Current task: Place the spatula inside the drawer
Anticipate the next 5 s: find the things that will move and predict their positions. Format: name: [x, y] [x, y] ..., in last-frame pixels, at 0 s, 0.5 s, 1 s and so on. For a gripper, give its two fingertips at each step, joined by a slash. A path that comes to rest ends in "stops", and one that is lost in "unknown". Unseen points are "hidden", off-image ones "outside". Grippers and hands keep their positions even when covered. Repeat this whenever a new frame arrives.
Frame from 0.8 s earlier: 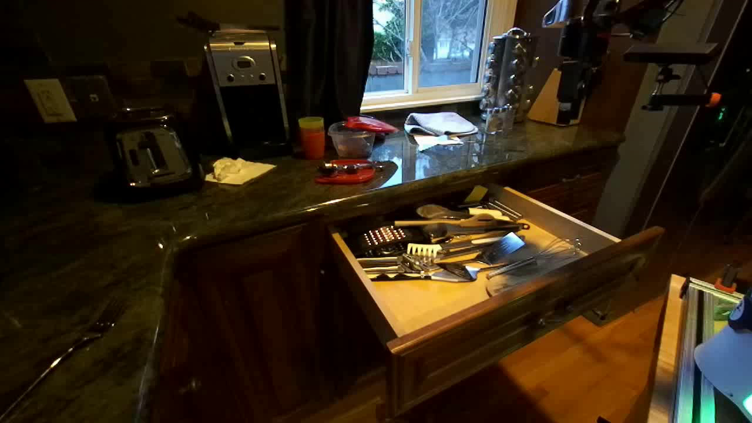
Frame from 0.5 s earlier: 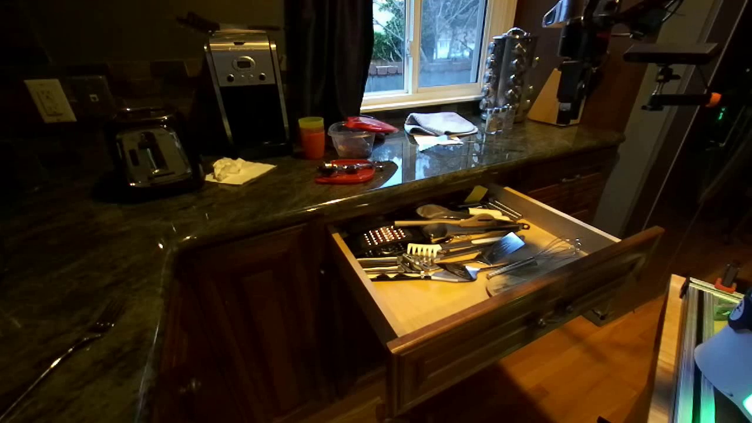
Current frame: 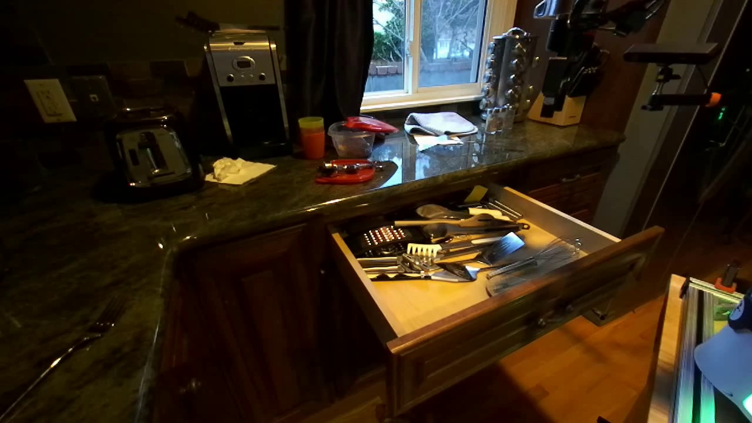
slotted metal spatula: [469, 145] [469, 145] [469, 145] [469, 145] [469, 145] [469, 145] [469, 145] [469, 145] [469, 145] [477, 137] [494, 137]
gripper: [556, 112]/[547, 119] [523, 102]/[518, 114] [500, 100]/[500, 110] [486, 107]/[487, 115] [479, 114]/[480, 121] [474, 115]/[476, 123] [470, 129]/[473, 138] [465, 136]/[467, 143] [463, 145]/[464, 146] [472, 138]/[473, 139] [496, 135]/[499, 135]

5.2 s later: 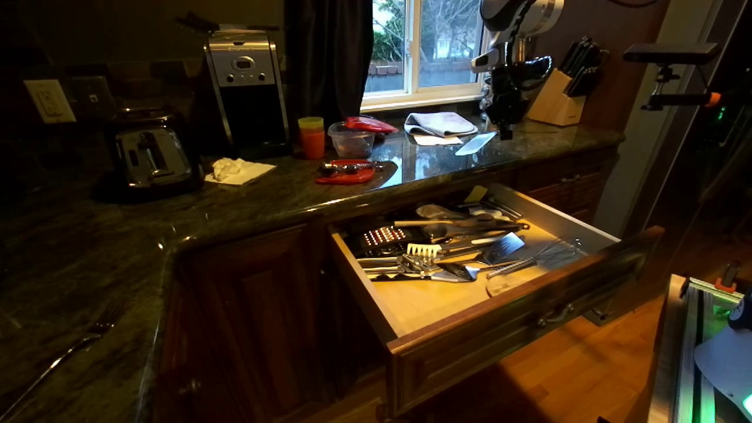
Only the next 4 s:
slotted metal spatula: [502, 137] [512, 149] [506, 156] [494, 189] [497, 207] [500, 223] [502, 227] [498, 231] [491, 238]
gripper: [506, 141]/[509, 141] [518, 151]/[522, 150] [514, 156]/[518, 156] [502, 191]/[506, 191] [506, 207]/[511, 206] [499, 221]/[504, 220] [499, 226]/[504, 225] [494, 224]/[513, 220] [490, 207]/[528, 197]

